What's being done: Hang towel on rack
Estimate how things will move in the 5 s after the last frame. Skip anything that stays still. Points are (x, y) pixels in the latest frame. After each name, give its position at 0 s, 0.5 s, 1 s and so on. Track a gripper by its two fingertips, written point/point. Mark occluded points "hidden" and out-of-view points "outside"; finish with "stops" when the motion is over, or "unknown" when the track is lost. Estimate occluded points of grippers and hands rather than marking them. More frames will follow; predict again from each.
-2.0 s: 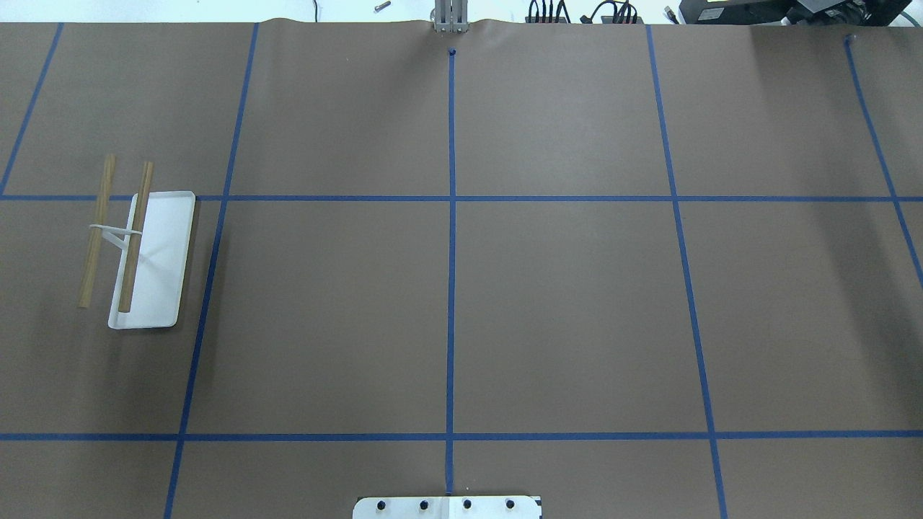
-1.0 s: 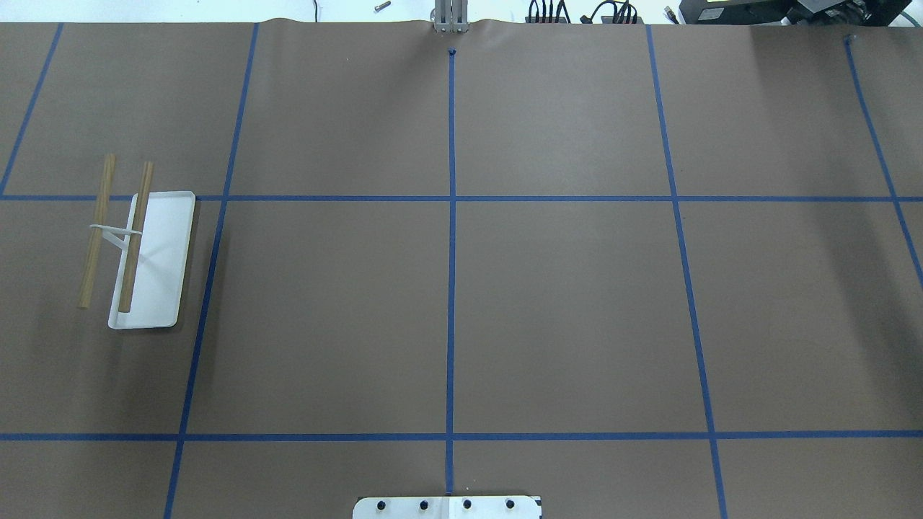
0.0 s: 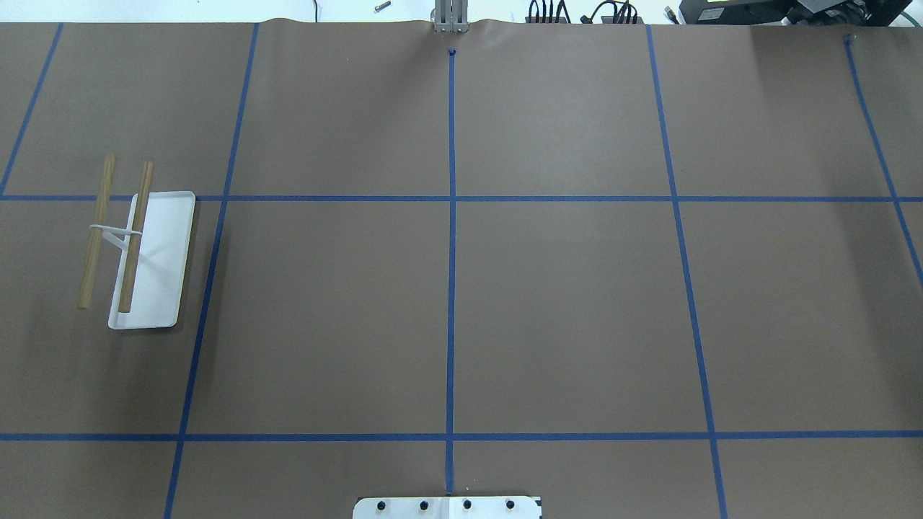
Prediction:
grey and blue towel: hidden hidden hidden hidden hidden hidden hidden (896, 78) (801, 84) (666, 151) (603, 187)
robot's left gripper: outside outside outside outside outside outside outside outside outside (18, 102)/(74, 92) (260, 121)/(313, 92)
robot's right gripper: outside outside outside outside outside outside outside outside (855, 60)/(857, 58) (705, 141)/(708, 139) (639, 181)/(642, 178)

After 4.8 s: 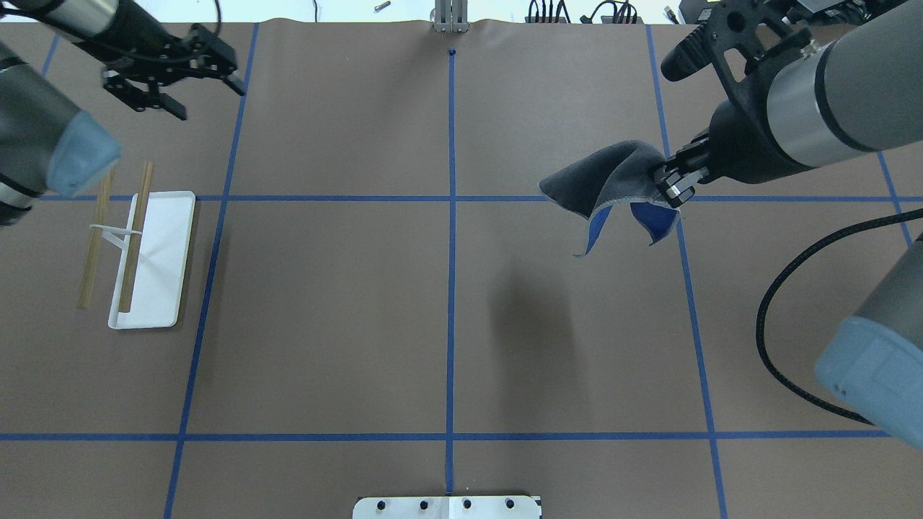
grey and blue towel: (613, 187) (585, 185) (577, 188) (578, 195) (577, 199) stops
robot's left gripper: (189, 115)/(242, 93) (371, 140)/(421, 101) (471, 187)/(518, 143) (517, 204)/(566, 158) (530, 197)/(579, 151) (548, 182)/(569, 162) (555, 161)/(556, 161) (537, 171)/(559, 152) (539, 174)/(557, 158) (520, 190)/(570, 146) (544, 193)/(590, 153)
robot's right gripper: (655, 176)/(658, 173) (619, 182)/(621, 179) (610, 181)/(612, 178) (608, 181)/(611, 178) (611, 187)/(614, 185) (610, 191)/(613, 188) (610, 194)/(613, 191) (610, 194)/(613, 191) (607, 191)/(610, 189) stops

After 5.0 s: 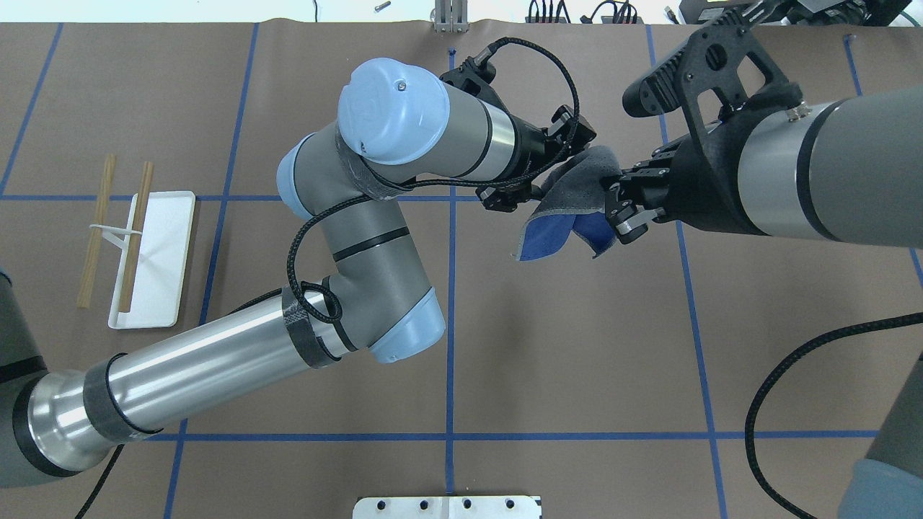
grey and blue towel: (571, 203) (578, 202) (581, 199) (477, 184) (374, 170) (278, 183) (181, 196) (104, 207) (106, 209) (108, 211) (113, 215)
robot's left gripper: (542, 193)/(589, 153) (565, 178)/(581, 162) (560, 143)/(561, 142) (503, 109)/(504, 108) (364, 94)/(365, 93) (250, 105)/(250, 104) (134, 131)/(135, 131) (58, 165)/(59, 164) (53, 172)/(54, 172) (68, 153)/(69, 152) (79, 163)/(80, 162)
robot's right gripper: (606, 186)/(609, 184) (609, 190)/(612, 187) (614, 202)/(617, 199) (656, 249)/(695, 218) (725, 225)/(796, 190) (772, 177)/(841, 159) (804, 152)/(871, 145) (831, 142)/(897, 136) stops

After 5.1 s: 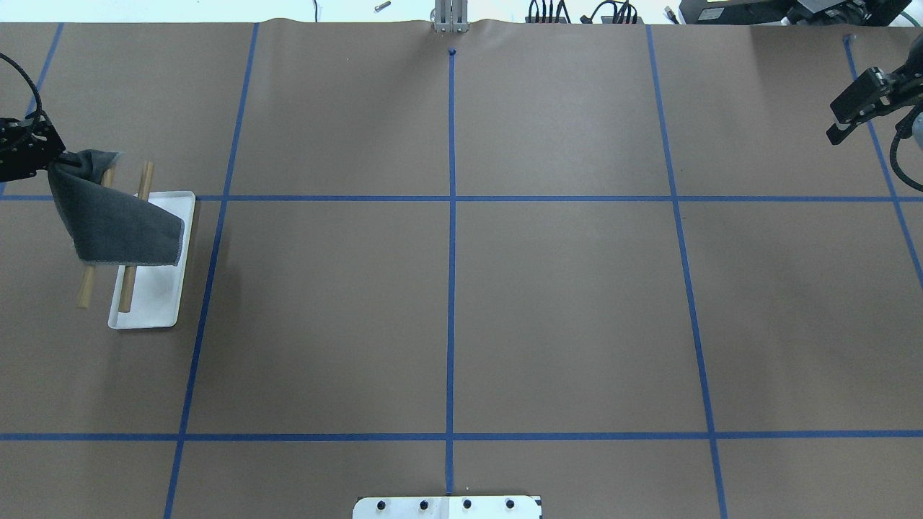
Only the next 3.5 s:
robot's left gripper: (78, 165)/(80, 164) (53, 178)/(79, 160) outside/(11, 162) outside outside outside outside outside
robot's right gripper: (836, 139)/(901, 133) (840, 141)/(905, 135) (856, 156)/(922, 152) (879, 153)/outside outside outside outside outside

